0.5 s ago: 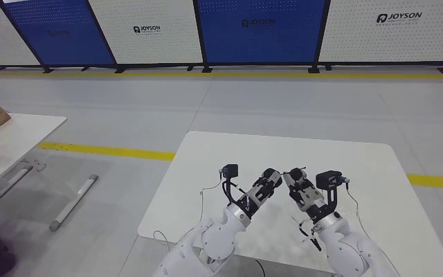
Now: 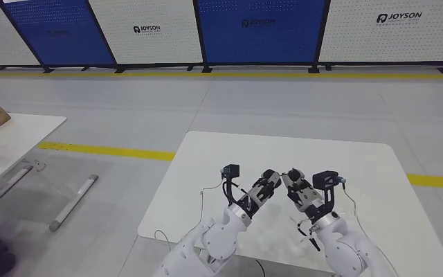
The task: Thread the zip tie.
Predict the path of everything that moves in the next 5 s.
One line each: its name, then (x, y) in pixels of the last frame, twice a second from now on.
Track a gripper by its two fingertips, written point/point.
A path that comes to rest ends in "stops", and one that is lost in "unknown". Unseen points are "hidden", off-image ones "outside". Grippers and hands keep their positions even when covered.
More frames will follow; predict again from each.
robot's right gripper: (281, 174)/(288, 172) (281, 175)/(286, 173) (279, 175)/(285, 174) (282, 175)/(282, 175) (280, 176)/(281, 176) (276, 177)/(285, 174) (278, 177)/(285, 175) (278, 177)/(285, 175) (280, 175)/(282, 175) (281, 176)/(281, 176) (279, 177)/(279, 177)

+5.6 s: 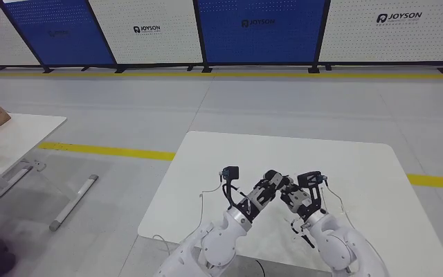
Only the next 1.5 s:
black zip tie: (284, 176) (282, 173) (259, 162) (242, 154)
robot's left gripper: (281, 172)/(281, 172) (277, 170)/(277, 170) (266, 163)/(266, 163) (236, 153)/(236, 153)
robot's right gripper: (277, 180)/(277, 180) (278, 177)/(285, 176) (339, 174)/(347, 178) (387, 178)/(376, 188)

